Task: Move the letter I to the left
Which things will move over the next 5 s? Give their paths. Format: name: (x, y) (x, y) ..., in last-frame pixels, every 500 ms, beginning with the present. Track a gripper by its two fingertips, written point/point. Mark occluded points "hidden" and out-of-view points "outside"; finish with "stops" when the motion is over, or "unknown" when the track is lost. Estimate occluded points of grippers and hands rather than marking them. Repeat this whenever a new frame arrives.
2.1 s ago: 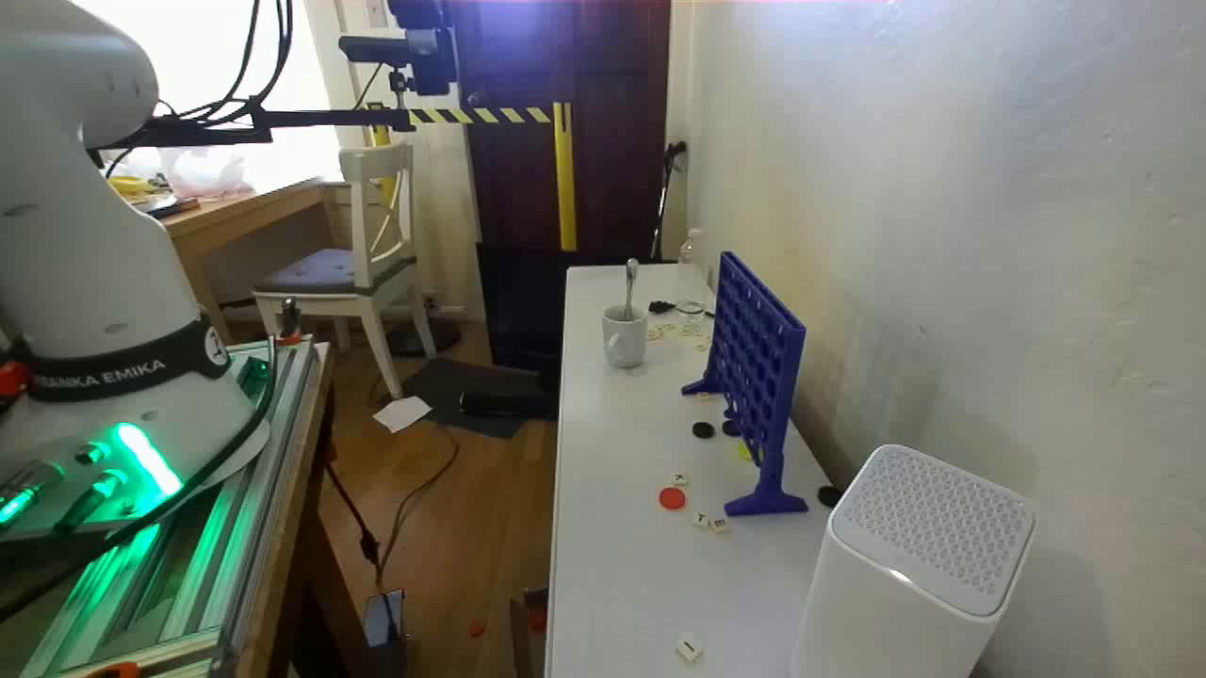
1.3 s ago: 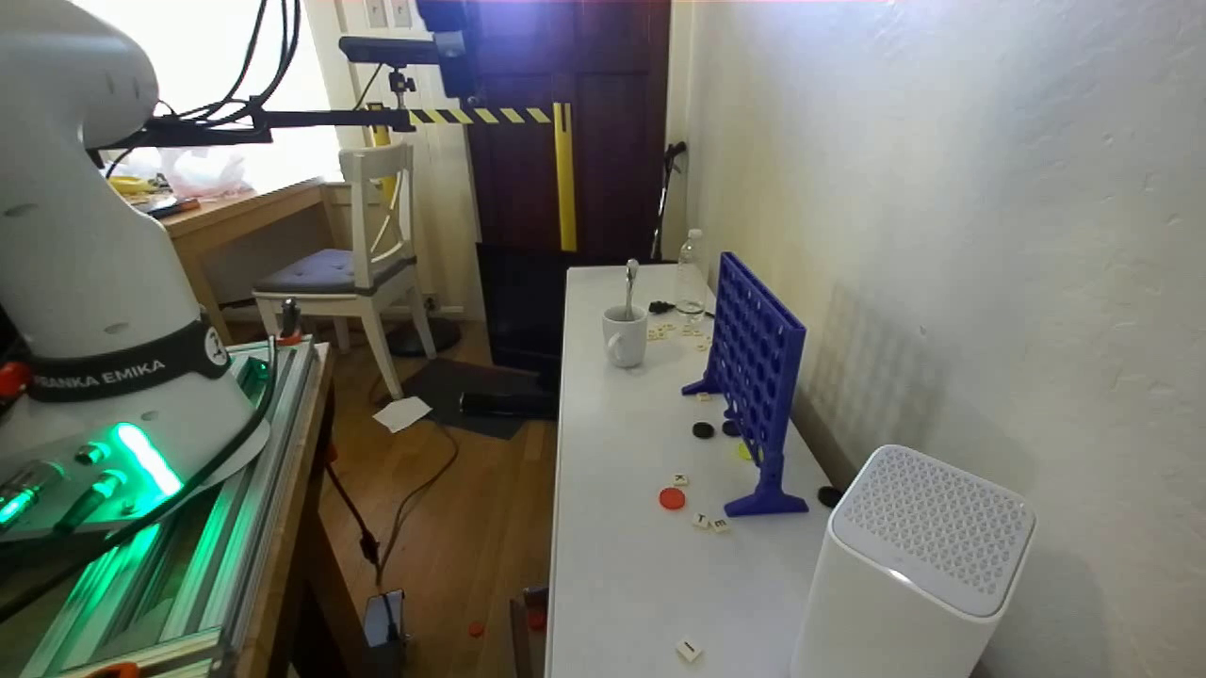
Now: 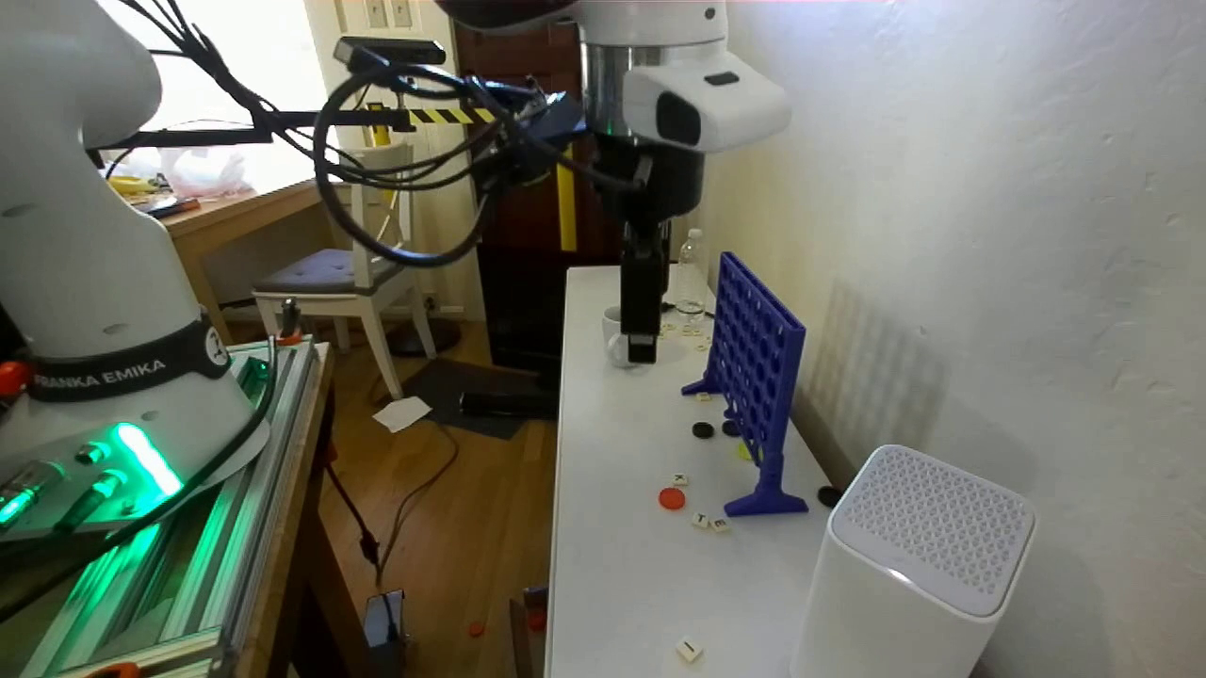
gripper: (644, 361)/(651, 304) (632, 438)/(680, 365) (599, 527)/(670, 465) (614, 532)/(687, 470) (665, 570)/(742, 513) (663, 643)/(741, 586) (668, 661)/(742, 605) (655, 664)/(729, 611) (659, 675)/(724, 626) outside/(722, 639) (679, 653)/(719, 623)

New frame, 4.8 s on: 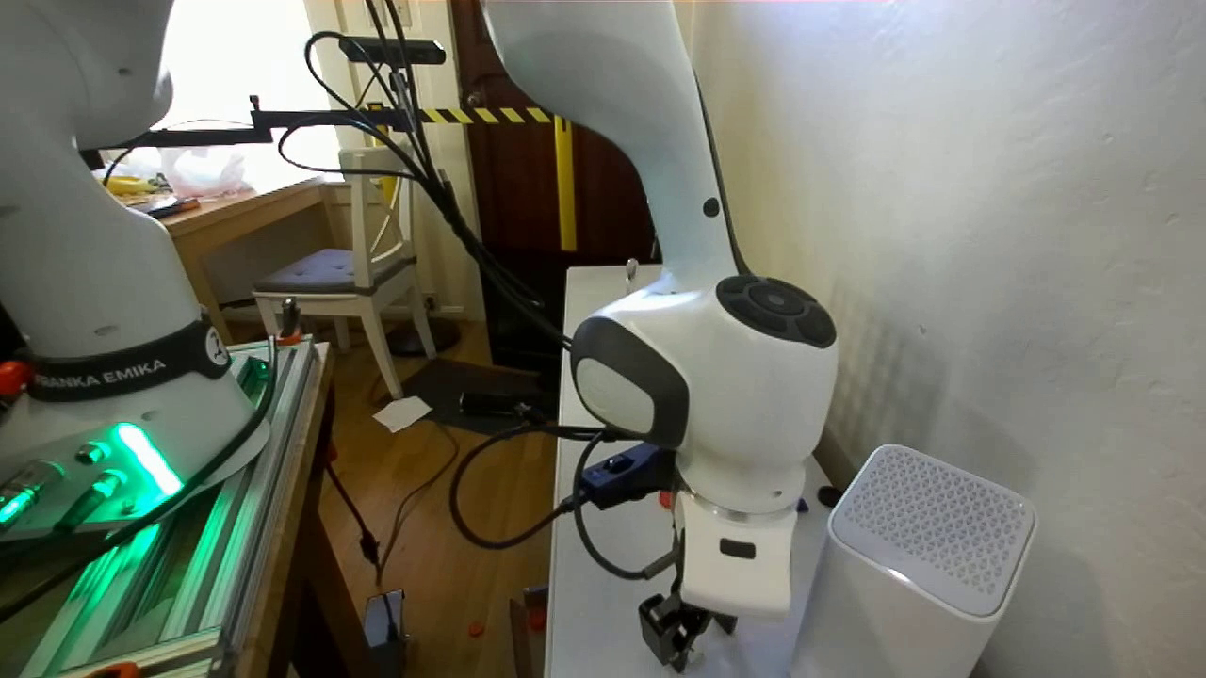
letter I tile: (688, 652) (708, 636) (722, 571) (657, 380) (579, 286) (603, 249) (635, 252) (648, 257) (662, 262) stops
gripper: (674, 664)/(720, 629) (694, 642)/(712, 629) (712, 576)/(725, 564) (647, 375)/(654, 365) (579, 289)/(582, 280) (601, 260)/(597, 253) (643, 253)/(635, 249) (670, 260)/(662, 257) (674, 267)/(665, 264) stops

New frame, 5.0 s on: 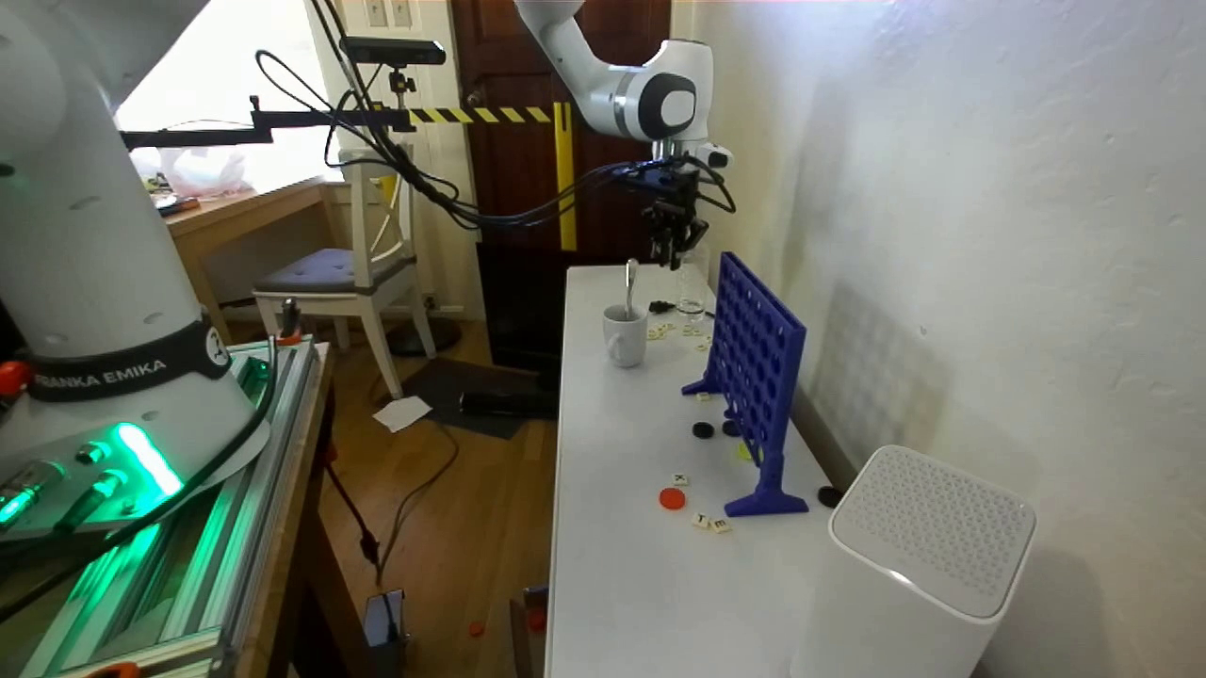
letter I tile: (669, 266) (665, 269) (667, 277) (671, 298) (675, 318) (673, 329) (668, 334) (665, 335) (672, 334) (680, 332) (685, 331)
gripper: (676, 269)/(668, 266) (672, 271)/(664, 268) (673, 279)/(664, 276) (684, 305)/(675, 302) (682, 320)/(674, 317) (681, 332)/(673, 328) (672, 338)/(663, 335) (670, 340)/(661, 337) (678, 339)/(669, 336) (691, 333)/(681, 331) (697, 335)/(675, 330)

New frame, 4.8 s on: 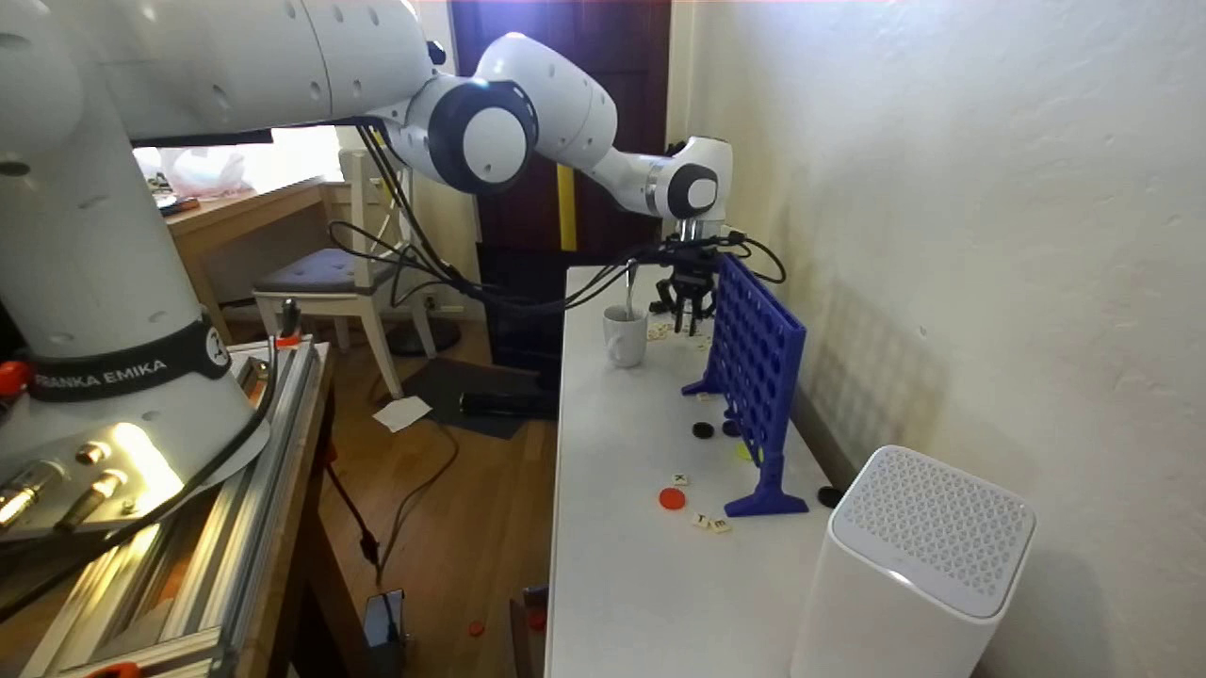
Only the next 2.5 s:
gripper: (694, 334)/(681, 332) (701, 322)/(667, 314) (687, 313)/(648, 301) (685, 240)/(649, 230) (631, 156)/(609, 152) (603, 117)/(591, 115)

